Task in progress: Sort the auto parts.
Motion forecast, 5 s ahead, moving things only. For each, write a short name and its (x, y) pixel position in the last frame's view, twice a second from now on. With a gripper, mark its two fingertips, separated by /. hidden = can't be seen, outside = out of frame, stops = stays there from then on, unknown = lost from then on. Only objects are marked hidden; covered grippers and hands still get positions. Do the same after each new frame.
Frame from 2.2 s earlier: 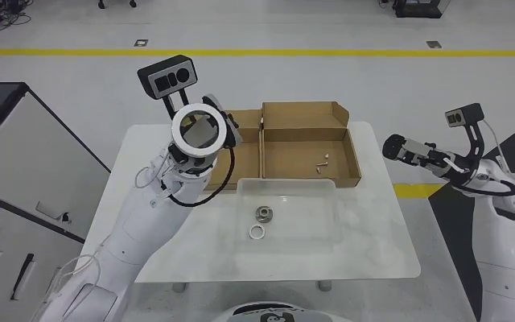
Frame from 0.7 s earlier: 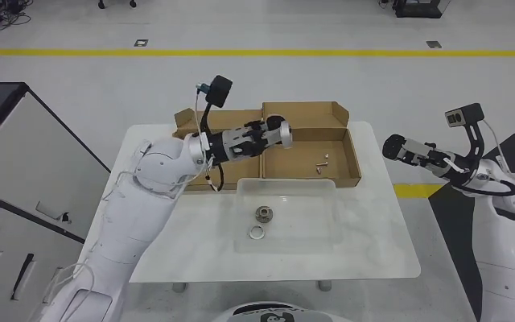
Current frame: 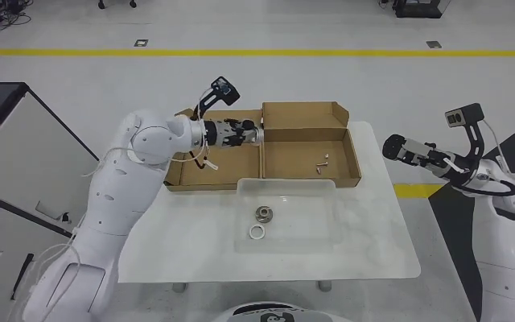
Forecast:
white plastic ring: (258, 136) (246, 143) (242, 147) (236, 149) (236, 154) (236, 160) stops
robot's left gripper: (254, 132)/(254, 132) (240, 140)/(241, 141) (238, 143)/(238, 143) (231, 145)/(232, 145) (229, 152)/(230, 153) (231, 158)/(232, 158) (227, 154)/(241, 165) (218, 133)/(248, 153) (230, 118)/(255, 144) (234, 118)/(260, 144) (247, 115)/(268, 144)

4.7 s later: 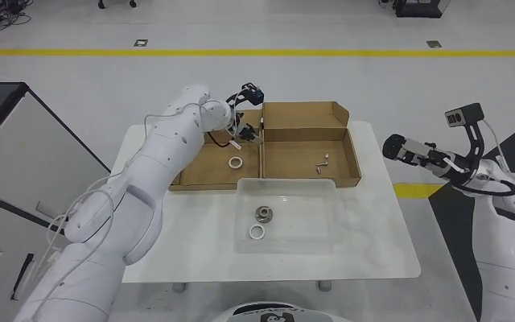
robot's left gripper: (235, 118)/(261, 144) (255, 121)/(272, 154) (268, 150)/(278, 191) (269, 156)/(278, 198) (264, 175)/(273, 221) (263, 186)/(268, 230) (261, 189)/(266, 230) (264, 192)/(270, 232) (264, 192)/(269, 233) (262, 194)/(268, 234) (262, 199)/(266, 227)

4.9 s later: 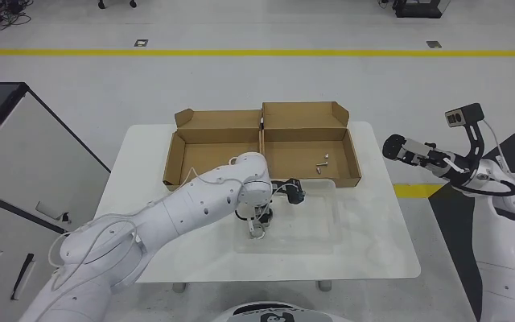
metal flange hub: (264, 214) (264, 214) (265, 213) (267, 212) (270, 210) (271, 205) (271, 196) (276, 196) (297, 196) (299, 186) (292, 180)
robot's left gripper: (262, 199)/(266, 228) (261, 198)/(265, 223) (261, 198)/(265, 222) (262, 207)/(264, 214) (268, 204)/(269, 212) (269, 197)/(270, 205) (269, 189)/(270, 198) (269, 189)/(270, 198) (296, 187)/(296, 196) (310, 184)/(304, 193) (285, 161)/(273, 172)

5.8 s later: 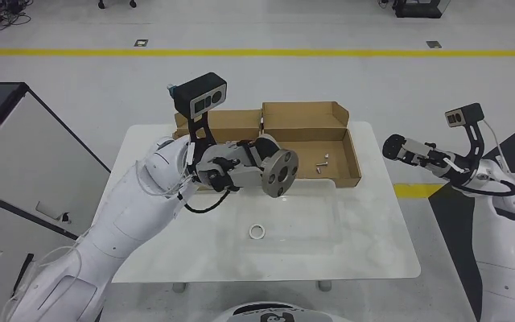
metal flange hub: (278, 172) (249, 164) (226, 155) (206, 147) (186, 139) (213, 142) (197, 141) (171, 135) (192, 132) (225, 128) (257, 125)
robot's left gripper: (285, 161)/(273, 172) (254, 152)/(234, 162) (254, 144)/(236, 154) (268, 145)/(255, 155) (201, 126)/(174, 136) (225, 131)/(204, 142) (234, 135)/(215, 146) (163, 116)/(134, 127) (222, 129)/(202, 140) (234, 124)/(216, 134) (268, 117)/(268, 122)

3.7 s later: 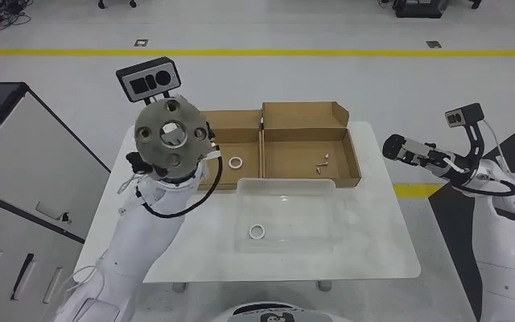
metal flange hub: (172, 134) (205, 130) (238, 127) (270, 123) (260, 127) (251, 131) (241, 135) (226, 145) (218, 154) (216, 160) (215, 163)
robot's left gripper: (188, 121)/(162, 132) (222, 129)/(202, 140) (254, 114)/(243, 122) (267, 120)/(269, 125) (250, 123)/(255, 128) (240, 128)/(245, 132) (234, 131)/(240, 134) (217, 144)/(223, 146) (214, 150)/(220, 152) (210, 155)/(216, 156) (206, 158)/(221, 162)

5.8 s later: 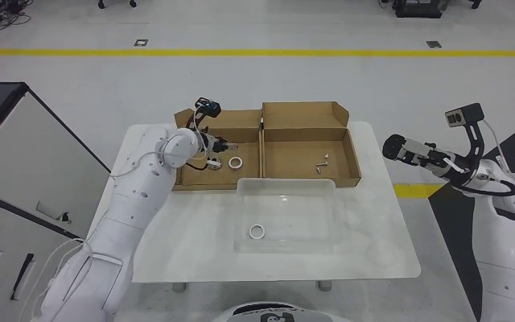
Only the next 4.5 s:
robot's left gripper: (202, 133)/(237, 148) (230, 149)/(253, 189) (243, 165)/(258, 209) (250, 170)/(263, 217) (261, 179)/(269, 226) (261, 184)/(262, 230) (259, 199)/(259, 223) (257, 207)/(256, 231) (257, 211)/(257, 233) (258, 212)/(258, 233)

